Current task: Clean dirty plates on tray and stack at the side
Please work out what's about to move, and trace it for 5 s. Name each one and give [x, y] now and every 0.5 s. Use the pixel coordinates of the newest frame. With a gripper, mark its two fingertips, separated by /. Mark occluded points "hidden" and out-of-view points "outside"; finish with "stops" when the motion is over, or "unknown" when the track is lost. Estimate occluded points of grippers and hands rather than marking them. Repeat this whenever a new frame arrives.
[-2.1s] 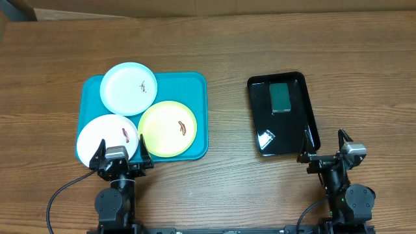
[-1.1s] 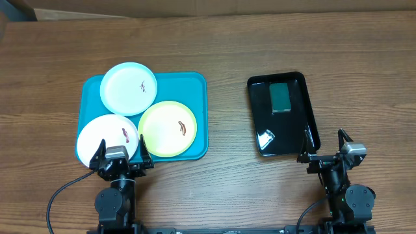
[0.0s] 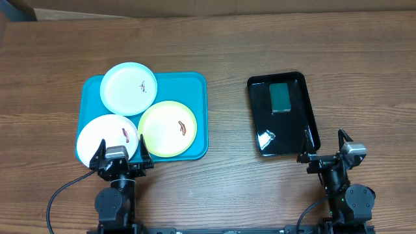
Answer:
robot's left gripper: [106, 140]/[141, 136] [106, 140]/[141, 136] [113, 136]/[148, 135] [120, 127]/[157, 134] [134, 103]/[167, 108] [124, 119]/[137, 114] [130, 143]/[142, 137] [138, 145]/[145, 141] [140, 152]/[145, 150] [139, 152]/[145, 149] [141, 149]/[147, 146]
robot's right gripper: [305, 132]/[339, 130] [305, 132]/[339, 130] [305, 132]/[339, 130] [306, 131]/[339, 128] [304, 105]/[339, 109] [283, 108]/[312, 115] [285, 104]/[314, 111] [284, 102]/[313, 109] [284, 102]/[313, 109] [284, 100]/[313, 107] [287, 99]/[318, 106]

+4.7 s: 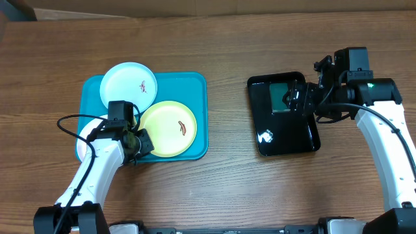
yellow plate: [168, 129] [168, 129] [168, 129] [174, 129] [176, 128] [178, 126] [177, 127] [177, 124] stops
robot's left gripper: [139, 151]/[145, 148] [142, 148]/[150, 145] [142, 150]/[151, 145] [150, 145]/[151, 144] [149, 142]/[154, 139] [148, 134]/[150, 132] [148, 135]/[150, 134] [150, 135]/[153, 133] [149, 135]/[155, 132] stops
robot's right gripper: [284, 100]/[313, 107] [289, 96]/[320, 103] [290, 94]/[321, 100] [290, 94]/[321, 100] [290, 97]/[321, 103] [290, 98]/[322, 105] [290, 97]/[319, 103] [286, 100]/[309, 102] [274, 102]/[300, 100] [276, 124]/[281, 124] [272, 125]/[276, 126]

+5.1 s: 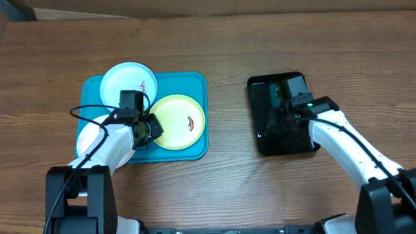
black water tray: [283, 114] [283, 114] [281, 114] [279, 115] [275, 116] [271, 116] [270, 116] stops
green sponge: [280, 98] hidden hidden hidden hidden hidden [272, 101] hidden hidden hidden hidden
robot's right gripper: [273, 126]/[274, 126] [262, 123]/[262, 123] [254, 124]/[254, 124] [251, 123]/[251, 123] [245, 125]/[246, 125] [237, 127]/[241, 128] [239, 91]/[253, 92] [240, 92]/[250, 93] [235, 93]/[244, 93] [236, 90]/[245, 90] [239, 93]/[239, 93]

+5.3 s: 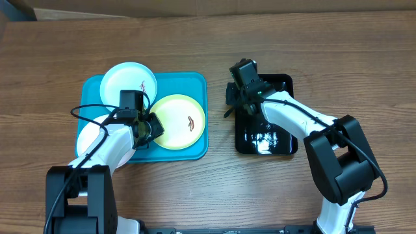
teal tray: [143, 117] [143, 117] [143, 117] [143, 117] [143, 117] [143, 117] [143, 117] [146, 117] [153, 118] [157, 118] [159, 118]
light blue plate: [129, 89] [129, 89] [129, 89] [129, 89] [129, 89] [129, 89] [129, 89] [131, 89] [137, 90] [142, 89] [144, 89]
white plate: [107, 142] [107, 142] [107, 142] [107, 142] [107, 142] [107, 142] [107, 142] [110, 142] [116, 145] stops
yellow plate: [177, 122] [177, 122] [177, 122] [177, 122] [177, 122] [177, 122] [177, 122] [179, 123] [187, 122] stops
robot's left gripper: [151, 133]/[159, 129] [151, 133]/[159, 129] [150, 133]/[160, 127] [150, 133]/[160, 127] [150, 133]/[160, 127] [151, 132]/[160, 126] [151, 132]/[161, 126] [151, 132]/[161, 126] [153, 131]/[163, 125] [154, 130]/[164, 124] [154, 129]/[166, 122]
robot's right gripper: [235, 92]/[236, 92] [231, 98]/[245, 99] [211, 88]/[225, 87] [204, 96]/[215, 95] [205, 98]/[211, 97] [206, 99]/[211, 98] [206, 100]/[209, 100] [209, 102]/[210, 101] [218, 99]/[218, 99] [221, 100]/[223, 100] [212, 92]/[230, 89]

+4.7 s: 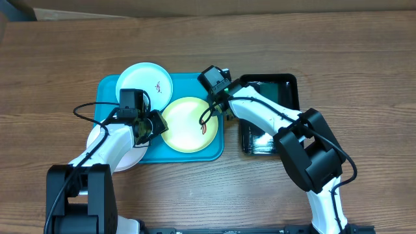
robot's left gripper: [154, 130]/[165, 123] [153, 123]/[165, 116] [161, 125]/[176, 121] [160, 126]/[176, 121] [160, 125]/[176, 120] [160, 125]/[176, 120] [159, 125]/[178, 119] [160, 125]/[176, 120] [163, 115]/[174, 112] [154, 117]/[166, 115] [162, 125]/[168, 124]
robot's right gripper: [219, 105]/[234, 101] [212, 87]/[231, 84] [263, 82]/[285, 85] [263, 89]/[286, 92] [260, 96]/[280, 98] [266, 99]/[275, 99] [271, 99]/[271, 99] stops

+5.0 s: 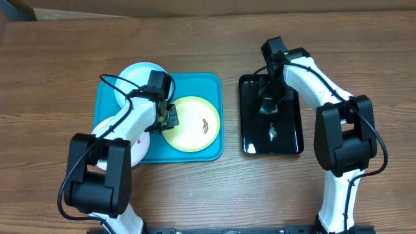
green sponge: [268, 99] [271, 103] [276, 101] [281, 101] [276, 105] [271, 106] [268, 107] hidden hidden [207, 114] [204, 118]
robot's right gripper: [270, 99]/[271, 99] [273, 102]/[273, 102] [277, 100]/[277, 100] [281, 100]/[281, 100] [277, 104]/[277, 104] [278, 104]/[278, 104] [244, 102]/[244, 102] [205, 110]/[205, 110] [211, 105]/[211, 105] [213, 112]/[213, 112] [204, 117]/[204, 117]

